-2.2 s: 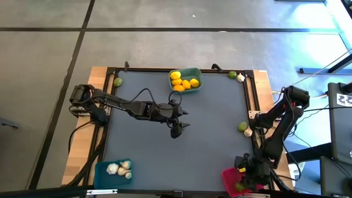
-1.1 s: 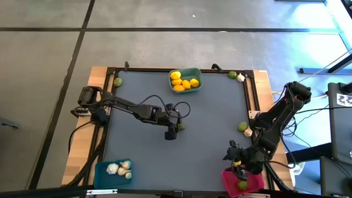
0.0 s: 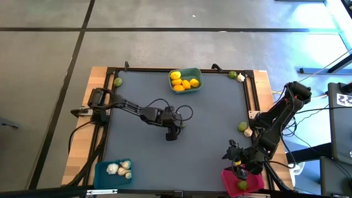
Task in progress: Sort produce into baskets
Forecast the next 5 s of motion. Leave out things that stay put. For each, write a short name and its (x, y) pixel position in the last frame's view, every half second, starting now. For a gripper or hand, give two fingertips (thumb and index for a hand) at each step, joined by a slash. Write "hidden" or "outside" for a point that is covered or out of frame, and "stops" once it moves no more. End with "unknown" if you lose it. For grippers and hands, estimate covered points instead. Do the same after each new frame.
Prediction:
dark green lime: (181, 125) (189, 121) (195, 125) (199, 128) (200, 128) (200, 128) (204, 134) (216, 151) (227, 167) (234, 177) (236, 176)
robot's left gripper: (178, 121)/(179, 127) (187, 118)/(188, 126) (197, 123)/(198, 131) (199, 125)/(200, 134) (200, 124)/(201, 133) (200, 125)/(201, 133) (200, 124)/(200, 135) (192, 128)/(192, 139) (190, 128)/(190, 139) (190, 128)/(190, 139) (190, 125)/(191, 136)
robot's right gripper: (224, 170)/(223, 160) (222, 165)/(221, 155) (216, 143)/(216, 133) (209, 131)/(211, 121) (202, 132)/(203, 122) (200, 133)/(201, 124) (200, 135)/(200, 127) (208, 148)/(206, 141) (228, 171)/(224, 164) (236, 181)/(233, 174) (235, 180)/(234, 173)

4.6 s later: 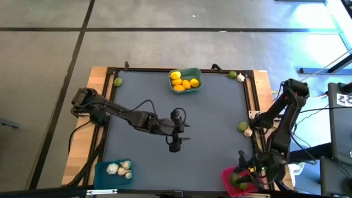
robot's right gripper: (236, 182)/(233, 175) (235, 180)/(235, 173) (236, 181)/(236, 172) (238, 181)/(236, 171) (233, 151)/(234, 142) (238, 136)/(241, 127) (235, 133)/(239, 123) (236, 126)/(239, 118) (242, 127)/(243, 118) (244, 130)/(243, 121) (243, 129)/(242, 122)

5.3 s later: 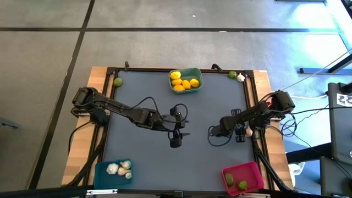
robot's left gripper: (189, 122)/(190, 134) (189, 122)/(190, 134) (189, 122)/(190, 134) (189, 122)/(190, 134) (189, 122)/(190, 134) (189, 122)/(190, 134) (189, 122)/(190, 134) (189, 122)/(190, 134) (189, 122)/(190, 134) (189, 123)/(190, 134) (174, 111)/(177, 121)
robot's right gripper: (243, 128)/(242, 123) (241, 128)/(241, 122) (239, 131)/(240, 125) (237, 142)/(239, 136) (246, 166)/(246, 160) (249, 176)/(250, 170) (250, 177)/(252, 171) (249, 177)/(251, 170) (249, 180)/(252, 169) (236, 171)/(238, 161) (224, 160)/(227, 149)

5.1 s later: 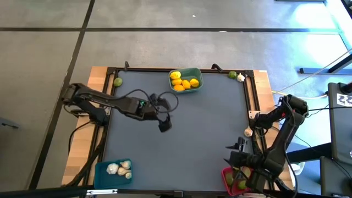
robot's left gripper: (168, 106)/(172, 116) (143, 89)/(150, 97) (129, 81)/(136, 87) (121, 75)/(129, 80) (117, 77)/(124, 82) (116, 80)/(123, 85) (117, 81)/(121, 85) (118, 82)/(120, 85) (119, 82)/(121, 85) (129, 85)/(132, 88) (147, 96)/(149, 100)
robot's right gripper: (224, 158)/(226, 148) (222, 153)/(224, 143) (221, 152)/(224, 141) stops

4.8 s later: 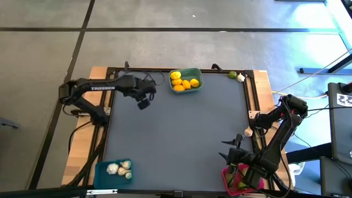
light green lime: hidden (167, 108) (180, 120) (191, 128) (194, 131) (195, 134) (196, 136) (205, 144) (220, 158) (227, 164) (231, 168)
robot's left gripper: (139, 91)/(141, 94) (163, 106)/(164, 111) (180, 121)/(180, 126) (189, 127)/(189, 132) (192, 130)/(192, 135) (192, 133)/(192, 138) (193, 132)/(192, 139) (190, 133)/(189, 143) stops
robot's right gripper: (219, 153)/(222, 143) (216, 151)/(218, 141) (216, 141)/(217, 131) (206, 134)/(209, 124) (196, 137)/(198, 126) (194, 139)/(195, 130) (195, 139)/(195, 132) (206, 151)/(205, 144) (222, 163)/(221, 156) (236, 176)/(236, 169) (240, 176)/(240, 170)

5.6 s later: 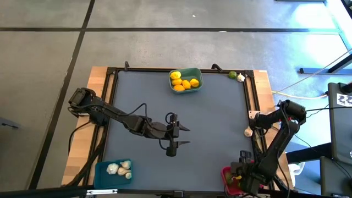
garlic bulb: (248, 132) (248, 132) (248, 132) hidden hidden hidden (248, 132) (248, 132) (248, 131) (246, 129) (244, 126)
human hand: outside outside outside outside outside outside outside (22, 172)/(29, 173) (41, 93)/(47, 98) (33, 53)/(40, 56) (17, 27)/(26, 28)
robot's right gripper: (239, 177)/(240, 167) (238, 169)/(239, 159) (237, 150)/(238, 141) (239, 140)/(241, 132) (240, 137)/(243, 129) (241, 138)/(243, 129) (239, 133)/(242, 123) (244, 136)/(246, 126) (247, 136)/(248, 126) (249, 133)/(249, 128) (244, 129)/(244, 125)

